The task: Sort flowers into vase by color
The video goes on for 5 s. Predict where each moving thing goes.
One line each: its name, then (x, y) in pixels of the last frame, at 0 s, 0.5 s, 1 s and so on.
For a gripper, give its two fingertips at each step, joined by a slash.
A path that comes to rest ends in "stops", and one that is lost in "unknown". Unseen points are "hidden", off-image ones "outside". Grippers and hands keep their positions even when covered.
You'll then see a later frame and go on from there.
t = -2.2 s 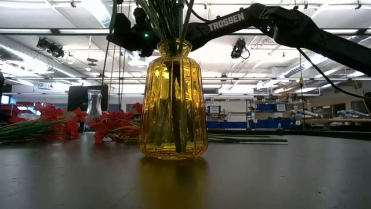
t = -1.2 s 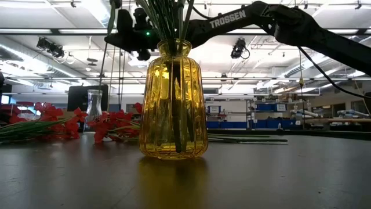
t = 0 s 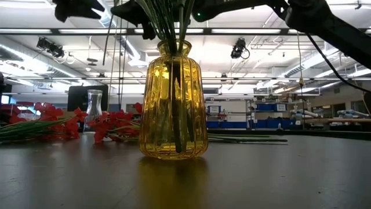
single tulip stem: (112, 17) (107, 10) (103, 10) (100, 18) (97, 26) (94, 35) (99, 47) (99, 59) (99, 69) (99, 79) (99, 87)
robot's left gripper: (101, 18)/(104, 11) (108, 13)/(111, 6) (116, 12)/(116, 10) (111, 15)/(111, 15) (104, 31)/(104, 31) (102, 40)/(102, 40) (105, 53)/(105, 53) (102, 59)/(106, 58) (88, 68)/(98, 64) (85, 50)/(94, 44) (88, 47)/(95, 41)
robot's right gripper: (115, 8)/(115, 8) outside outside outside outside outside outside outside outside/(158, 1) (189, 25)/(192, 33) (206, 75)/(208, 82)

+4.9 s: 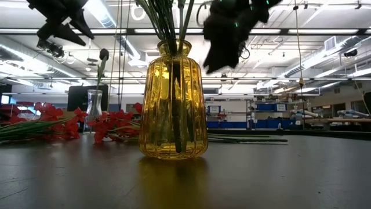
red flower bunch: (171, 129) (171, 129) (171, 129) (169, 104) (167, 74) (165, 43) (165, 11) (166, 3) (167, 2) stops
robot's left gripper: (86, 45)/(94, 39) (93, 56)/(101, 50) (96, 60)/(104, 55) (96, 60)/(105, 55) (99, 57)/(107, 51) (105, 41)/(111, 34) (132, 11)/outside (161, 8)/outside (173, 3)/outside outside outside
robot's right gripper: (205, 62)/(207, 70) (196, 110)/(196, 116) (196, 139)/(193, 137) (194, 140)/(194, 139) (186, 114)/(187, 114) (182, 49)/(182, 50) (176, 3)/(176, 4) outside outside outside outside

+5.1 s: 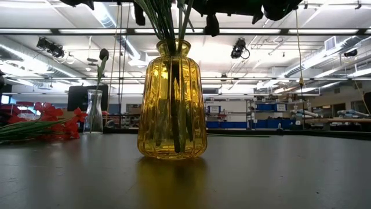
red flower bunch: (168, 1) (169, 1) (170, 1) (171, 1) (159, 1) (147, 2) (138, 3) (137, 3) (131, 3) (112, 10) (99, 22)
robot's left gripper: outside (174, 6)/outside (177, 1)/outside outside outside outside outside outside outside (123, 14)/(123, 13) (105, 26)/(106, 26)
robot's right gripper: outside outside outside outside outside (188, 6)/(190, 18) (254, 28)/(254, 28) outside outside outside outside

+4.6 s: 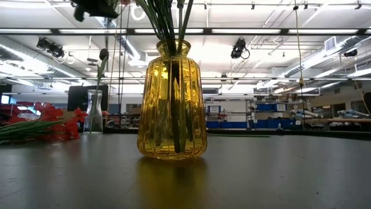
red flower bunch: (108, 12) (97, 24) (96, 34) (91, 52) (88, 54) (86, 59) (85, 64) (84, 69) stops
robot's left gripper: (116, 16)/(117, 16) (103, 30)/(104, 30) (102, 41)/(103, 40) (96, 51)/(97, 51) (92, 53)/(93, 52) (91, 54)/(97, 52) (85, 69)/(99, 63) (78, 75)/(92, 67) (58, 74)/(75, 67) (49, 77)/(64, 67) (42, 73)/(61, 62)

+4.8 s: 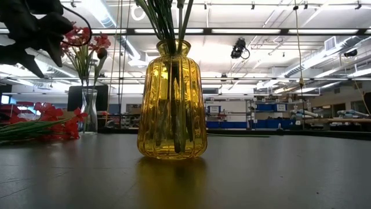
single tulip stem: (213, 134) (213, 134) (213, 134) (213, 134) (213, 134) (213, 134) (213, 134) (209, 121) (195, 62) (176, 16) (173, 1)
robot's left gripper: (43, 76)/(61, 65) (46, 61)/(64, 48) (46, 27)/(59, 11) (48, 22)/(58, 7) (60, 21)/(67, 6) (66, 28)/(74, 13) (66, 29)/(75, 15) (66, 29)/(75, 16) (81, 18)/(88, 1) (111, 6)/outside outside
robot's right gripper: outside outside outside (212, 22)/(217, 37) (204, 97)/(213, 103) (207, 126)/(211, 126) (212, 137)/(213, 137) (207, 120)/(208, 120) (194, 60)/(194, 60) (175, 10)/(175, 10) outside

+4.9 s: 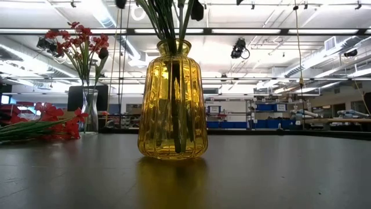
single tulip stem: (173, 1) hidden hidden hidden hidden (133, 1) (128, 12) (123, 23) (117, 34) (108, 45) (102, 54)
robot's left gripper: outside outside outside outside outside outside outside (120, 10)/(120, 10) (120, 31)/(120, 31) (108, 33)/(109, 33) (109, 46)/(109, 46)

